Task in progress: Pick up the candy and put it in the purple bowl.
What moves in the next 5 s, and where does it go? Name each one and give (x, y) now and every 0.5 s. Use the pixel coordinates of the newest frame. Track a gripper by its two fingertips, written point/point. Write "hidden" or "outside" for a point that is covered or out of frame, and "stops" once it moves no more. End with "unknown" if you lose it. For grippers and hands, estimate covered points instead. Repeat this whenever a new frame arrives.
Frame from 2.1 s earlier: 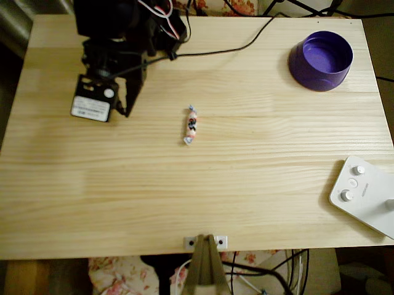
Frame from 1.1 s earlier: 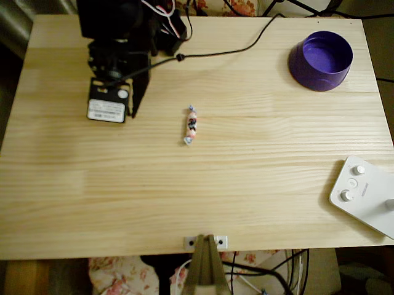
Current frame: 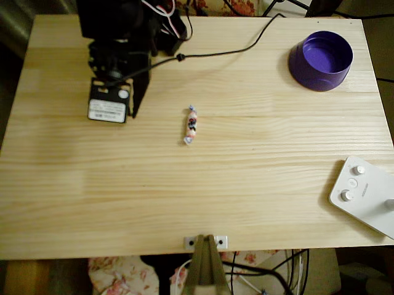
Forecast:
gripper: (133, 117)/(133, 117) (134, 117)/(133, 117) (139, 110)/(139, 110) (140, 100)/(140, 100) (152, 89)/(152, 89) (169, 85)/(169, 85) (194, 94)/(194, 94) (200, 104)/(200, 104) (199, 107)/(182, 106) (205, 114)/(182, 113) (207, 119)/(182, 117)

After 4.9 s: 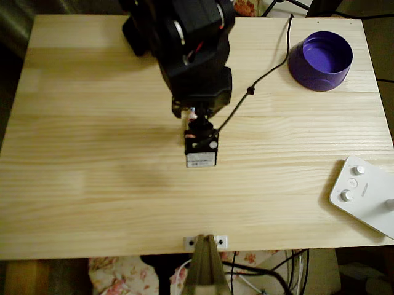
gripper: (206, 118)/(181, 116) (204, 125)/(180, 122) (202, 123)/(179, 120) (202, 123)/(179, 120) (200, 123)/(187, 122) (201, 126)/(194, 125) (192, 120)/(190, 120) (194, 122)/(187, 121) (193, 121)/(179, 121) (193, 127)/(177, 126) (191, 133)/(183, 133)

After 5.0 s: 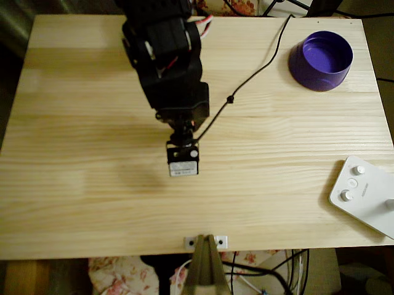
pink wrapped candy: (190, 129) (193, 125) (199, 114) (217, 82) (254, 48) (301, 18) (342, 4) (347, 21) (338, 38) (327, 53) (324, 58)
gripper: (191, 133)/(183, 133) (187, 126)/(179, 125) (199, 112)/(190, 112) (213, 88)/(203, 90) (253, 49)/(243, 55) (307, 15)/(300, 25) outside/(355, 3) (360, 17)/(355, 26) (361, 22)/(357, 31) (355, 26)/(348, 43) (346, 42)/(339, 57)

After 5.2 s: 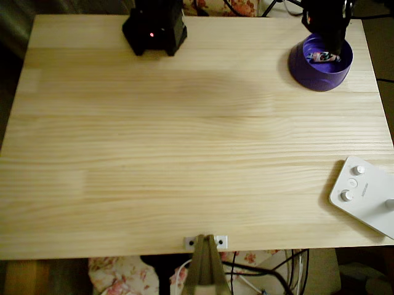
gripper: (348, 42)/(344, 50) (331, 41)/(331, 41) (243, 85)/(243, 85) (161, 107)/(161, 107) (131, 117)/(131, 117) stops

